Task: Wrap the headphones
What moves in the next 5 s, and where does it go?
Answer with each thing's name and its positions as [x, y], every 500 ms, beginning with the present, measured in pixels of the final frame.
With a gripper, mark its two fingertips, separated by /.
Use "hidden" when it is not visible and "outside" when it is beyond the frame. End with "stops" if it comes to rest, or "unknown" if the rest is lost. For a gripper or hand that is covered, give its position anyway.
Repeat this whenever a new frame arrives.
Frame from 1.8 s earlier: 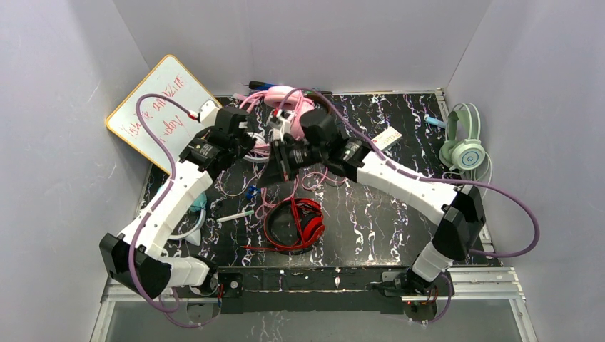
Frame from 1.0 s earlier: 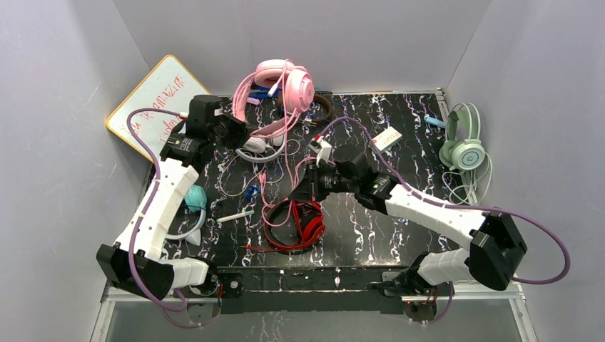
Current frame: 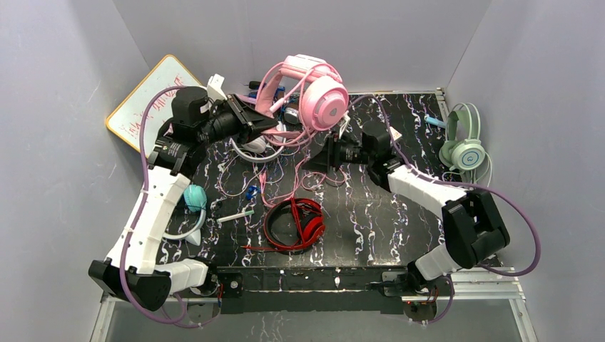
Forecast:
pink headphones with cable: [304, 97] [299, 86] [297, 82] [295, 76] [295, 76] [297, 82] [289, 71] [286, 62] [298, 98] [300, 149] [311, 185]
robot's left gripper: [275, 122]/[276, 122] [275, 120]/[275, 119] [274, 119]/[274, 118] [273, 114]/[273, 113] [273, 114]/[273, 113] [270, 118]/[270, 117] [260, 99]/[260, 98] [255, 82]/[256, 81] [265, 84]/[265, 84] [271, 142]/[272, 142] [285, 167]/[286, 167]
robot's right gripper: [302, 166]/[307, 162] [289, 188]/[293, 179] [277, 197]/[280, 181] [266, 205]/[271, 186] [251, 190]/[253, 184] [293, 162]/[293, 162] [321, 172]/[321, 172] [328, 186]/[328, 186] [340, 170]/[340, 170] [350, 113]/[350, 113] [348, 97]/[348, 97]

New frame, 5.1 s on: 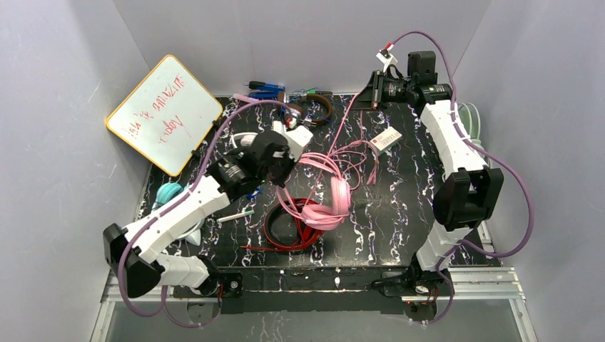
pink headphones with cable: [316, 193] [303, 173] [308, 143] [320, 117] [317, 105] [312, 96] [311, 81] [310, 69] [306, 60] [271, 39] [212, 20]
red and black headphones: [294, 225] [301, 216] [307, 219] stops
robot's left gripper: [290, 169]/[290, 170] [269, 148]/[270, 148] [266, 127]/[268, 127] [278, 113]/[279, 112] [277, 112]/[278, 111] [280, 115]/[281, 115] [276, 97]/[277, 96] [277, 93]/[278, 92] [281, 91]/[281, 90] [249, 69]/[249, 68] [197, 59]/[197, 58]
robot's right gripper: [348, 106]/[348, 106] [354, 117]/[354, 117] [348, 125]/[348, 125] [331, 150]/[331, 150] [328, 160]/[328, 160] [328, 175]/[330, 175] [326, 180]/[336, 177] [325, 174]/[341, 168] [308, 158]/[318, 157] [331, 177]/[333, 177] [387, 191]/[390, 193]

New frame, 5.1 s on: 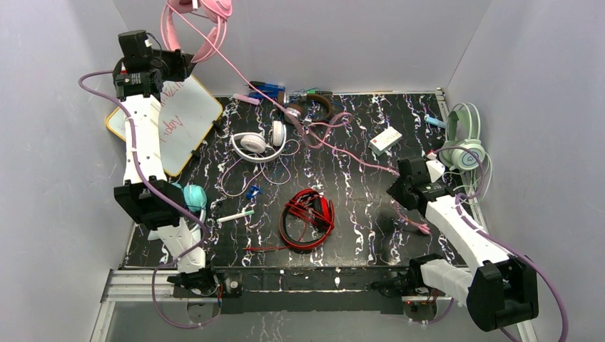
pink headphones with cable: [197, 16] [252, 25] [277, 50] [280, 54] [276, 55] [276, 61] [289, 71] [305, 98] [314, 138] [316, 171] [306, 180]
robot's left gripper: [196, 57]/[196, 56] [239, 64]/[239, 63] [258, 85]/[259, 84] [258, 87]/[259, 86] [253, 89]/[254, 88] [246, 85]/[247, 84] [252, 89]/[253, 88] [271, 116]/[271, 115] [283, 143]/[284, 143] [287, 159]/[288, 160] [280, 151]/[281, 152]
robot's right gripper: [391, 191]/[401, 199] [353, 155]/[373, 156] [289, 154]/[300, 138] [254, 150]/[266, 135] [265, 145]/[265, 145] [297, 162]/[297, 162] [309, 163]/[309, 163] [323, 151]/[324, 151] [320, 154]/[321, 154] [324, 159]/[324, 158] [324, 163]/[324, 163]

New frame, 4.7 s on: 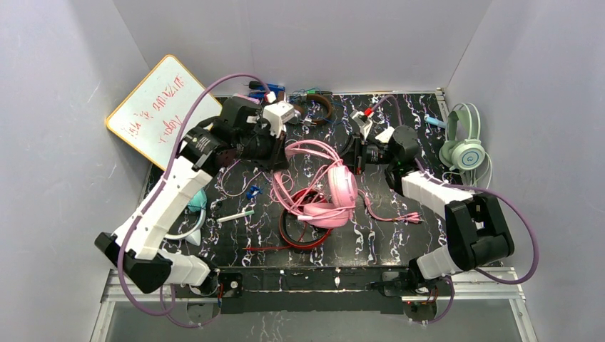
pink headphones with cable: [316, 185] [301, 176] [297, 169] [295, 161] [292, 154] [302, 151] [296, 121] [298, 104] [309, 97] [314, 87] [313, 84]
robot's left gripper: [288, 164]/[288, 165] [277, 140]/[278, 141] [276, 119]/[277, 120] [280, 107]/[280, 108] [277, 104]/[277, 105] [279, 106]/[280, 107] [253, 104]/[255, 104] [260, 114]/[261, 114] [264, 100]/[265, 99] [275, 100]/[276, 100] [274, 97]/[274, 96]
robot's right gripper: [324, 168]/[324, 167] [324, 163]/[324, 163] [321, 167]/[321, 167] [315, 172]/[315, 171] [314, 171]/[313, 171] [320, 166]/[321, 164] [328, 166]/[333, 161] [328, 168]/[338, 161] [317, 187]/[327, 183] [306, 193]/[312, 189] [309, 186]/[309, 186]

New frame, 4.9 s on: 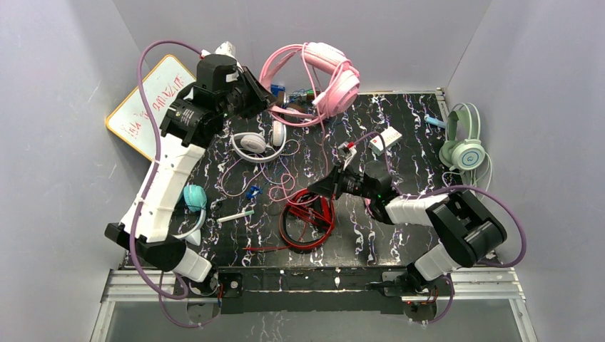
pink headphones with cable: [312, 83] [320, 92] [325, 169] [277, 180] [281, 165] [286, 148] [289, 138] [291, 130] [290, 124] [287, 112] [278, 86]
robot's left gripper: [274, 98]/[275, 98] [287, 109]/[288, 108] [292, 163]/[293, 163] [252, 149]/[253, 149] [243, 124]/[244, 125] [240, 125]/[241, 125] [244, 132]/[246, 132] [257, 135]/[258, 135] [261, 139]/[262, 138] [252, 120]/[253, 119] [248, 111]/[249, 110]
robot's right gripper: [308, 187]/[308, 187] [325, 167]/[325, 167] [329, 139]/[329, 139] [317, 168]/[317, 168] [304, 172]/[304, 172] [294, 158]/[294, 158] [288, 155]/[289, 155] [280, 166]/[281, 167] [284, 184]/[284, 184] [289, 210]/[290, 210] [291, 214]/[292, 214]

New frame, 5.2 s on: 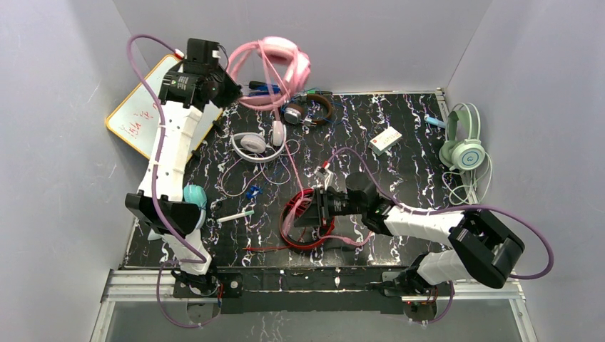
pink headphones with cable: [270, 73] [258, 64] [253, 64] [258, 75] [278, 95] [316, 150] [317, 176] [308, 186] [309, 172] [309, 144] [291, 113]
robot's left gripper: [240, 95]/[241, 94] [236, 88]/[237, 87] [222, 78]/[222, 77] [233, 103]/[234, 102] [251, 123]/[251, 123] [298, 145]/[298, 145] [293, 194]/[293, 194] [280, 162]/[281, 162] [279, 157]/[280, 157] [273, 137]/[275, 137] [259, 125]/[260, 124]
robot's right gripper: [294, 224]/[296, 223] [296, 223]/[296, 223] [314, 212]/[314, 212] [355, 166]/[355, 166] [373, 154]/[373, 154] [375, 150]/[375, 150] [381, 120]/[381, 120] [380, 95]/[380, 95] [389, 65]/[389, 65] [387, 67]/[387, 67] [348, 92]/[348, 92]

